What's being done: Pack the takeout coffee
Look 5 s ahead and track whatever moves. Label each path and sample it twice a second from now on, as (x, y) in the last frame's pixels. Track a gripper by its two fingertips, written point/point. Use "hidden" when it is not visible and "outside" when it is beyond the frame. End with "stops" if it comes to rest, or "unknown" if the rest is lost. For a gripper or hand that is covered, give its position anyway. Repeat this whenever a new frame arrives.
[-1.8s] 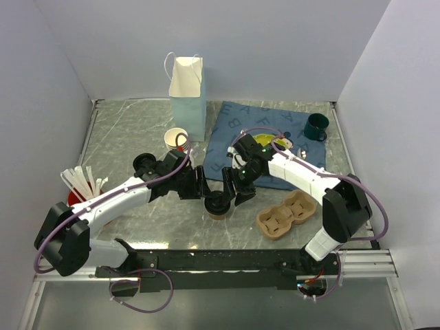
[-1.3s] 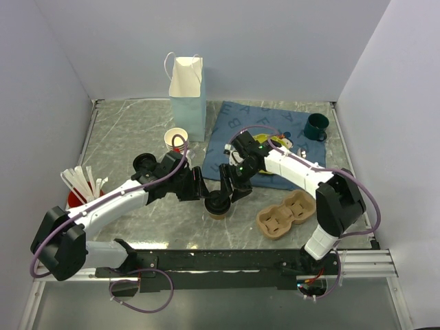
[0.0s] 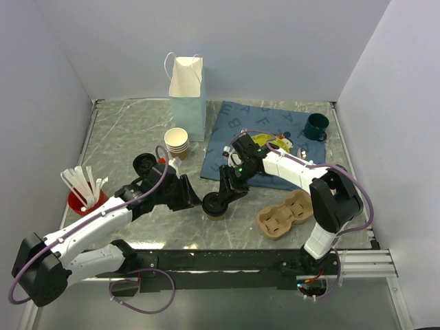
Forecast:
robot's left gripper: (193, 205)/(201, 202) (196, 208)/(203, 205) (196, 208)/(202, 206) (199, 210)/(204, 207) (203, 212)/(207, 210) (198, 214)/(207, 209) (194, 211)/(207, 208) (200, 208)/(212, 205) (203, 207)/(214, 205) stops
robot's right gripper: (218, 202)/(226, 203) (218, 202)/(226, 203) (218, 203)/(226, 204) (219, 203)/(226, 205) (222, 204)/(228, 205) (222, 203)/(228, 204) (221, 204)/(227, 204) (221, 202)/(229, 201) (222, 200)/(232, 199) (229, 209)/(235, 209) (230, 209)/(234, 209)

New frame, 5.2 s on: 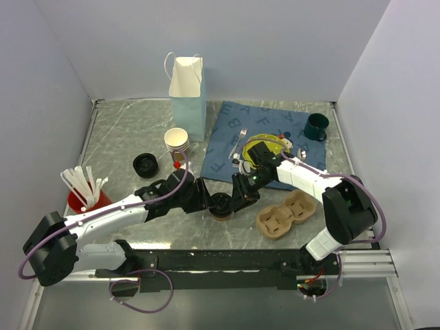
brown coffee cup with black lid: (221, 207) (222, 206) (223, 204) (223, 204) (223, 204) (223, 204) (223, 204) (224, 203) (227, 201) (243, 198) (250, 197)
robot's left gripper: (204, 207)/(215, 205) (205, 207)/(216, 204) (206, 205)/(217, 203) (206, 205)/(217, 202) (203, 201)/(220, 198) (186, 183)/(209, 179) (164, 187)/(187, 182) (163, 189)/(186, 184) (163, 188)/(187, 183) (166, 186)/(189, 181) (160, 169)/(185, 160)
robot's right gripper: (230, 211)/(234, 211) (231, 209)/(236, 210) (238, 195)/(242, 195) (237, 204)/(241, 204) (243, 203)/(248, 203) (228, 184)/(237, 181) (225, 187)/(231, 183) (226, 194)/(231, 191) (234, 192)/(234, 192) (253, 190)/(253, 190) (254, 191)/(266, 188)

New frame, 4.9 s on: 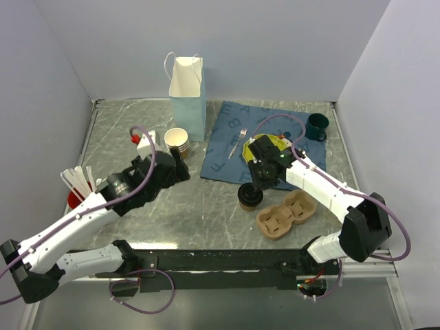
light blue paper bag: (188, 99) (188, 99) (188, 99) (188, 99) (189, 98) (197, 94) (214, 89) (206, 129) (195, 175) (188, 183) (186, 183)
robot's left gripper: (161, 174)/(186, 167) (141, 120)/(157, 99) (167, 94)/(173, 77) (173, 99)/(175, 82) (179, 104)/(180, 91) (185, 88)/(185, 88) (198, 78)/(198, 78) (181, 101)/(181, 101) (167, 168)/(167, 168) (149, 187)/(157, 181) (130, 186)/(146, 172)
robot's right gripper: (256, 190)/(262, 188) (259, 179)/(278, 176) (274, 190)/(293, 187) (278, 194)/(296, 191) (279, 196)/(297, 193) (280, 195)/(299, 192) (280, 191)/(299, 188) (287, 176)/(307, 173) (281, 179)/(301, 176) (281, 180)/(300, 177) (260, 165)/(277, 161)

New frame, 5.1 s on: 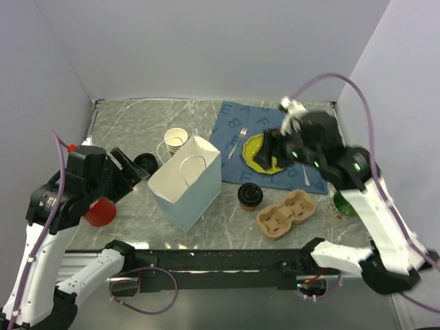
robot's left gripper: (132, 188)/(147, 174) (144, 189)/(156, 179) (140, 174)/(149, 167) (134, 164)/(153, 151) (131, 185)/(146, 172) (146, 184)/(148, 183) (150, 186)/(151, 186) (142, 185)/(153, 180) (137, 181)/(150, 175) (135, 179)/(151, 173) (135, 176)/(153, 170)
robot's right gripper: (253, 157)/(269, 152) (217, 143)/(231, 139) (211, 153)/(218, 151) (226, 167)/(235, 165) (260, 161)/(267, 161) (283, 194)/(293, 194) (280, 211)/(293, 210) (283, 207)/(286, 207) (286, 210)/(289, 211) (280, 202)/(293, 202) (284, 207)/(296, 200)

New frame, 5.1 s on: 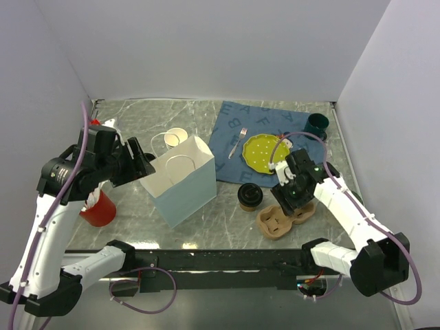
brown cardboard cup carrier: (286, 214) (286, 214) (286, 214) (286, 214) (286, 214) (286, 213) (287, 210) (289, 198) (277, 157) (234, 116) (202, 131)
robot's left gripper: (136, 177)/(154, 170) (142, 178)/(160, 173) (138, 178)/(158, 172) (137, 176)/(158, 170) (137, 174)/(158, 169) (135, 173)/(157, 169) (135, 173)/(157, 170) (133, 172)/(156, 168) (130, 171)/(153, 166) (124, 173)/(144, 167) (137, 174)/(143, 172)
robot's right gripper: (286, 214)/(298, 205) (285, 218)/(297, 209) (281, 215)/(291, 207) (281, 215)/(291, 209) (282, 215)/(290, 209) (284, 214)/(289, 210) (285, 209)/(290, 206) (289, 205)/(294, 202) (289, 151)/(295, 148) (228, 120)/(234, 116) (194, 127)/(199, 122)

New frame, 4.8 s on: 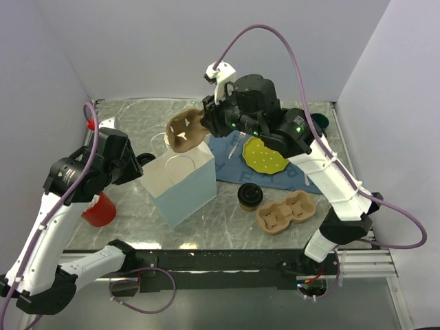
light blue paper bag: (180, 181) (183, 184) (186, 187) (189, 188) (190, 188) (190, 187) (190, 188) (192, 188) (195, 189) (194, 192) (195, 193)
brown cardboard cup carrier: (204, 125) (198, 142) (191, 160) (189, 167) (189, 166) (191, 164) (193, 165) (197, 176) (196, 181) (195, 188) (197, 190)
robot's left gripper: (133, 172)/(141, 169) (135, 179)/(147, 175) (132, 184)/(147, 179) (147, 180)/(151, 179) (152, 178)/(152, 178) (153, 178)/(153, 178) (153, 179)/(153, 179) (156, 180)/(156, 180) stops
robot's right gripper: (201, 121)/(207, 117) (183, 136)/(189, 132) (184, 159)/(188, 155) (185, 164)/(189, 160) (187, 164)/(191, 160) (195, 159)/(199, 156) (194, 158)/(198, 155) (198, 171)/(202, 169) (196, 177)/(200, 174) (195, 183)/(199, 181) (197, 186)/(201, 184)

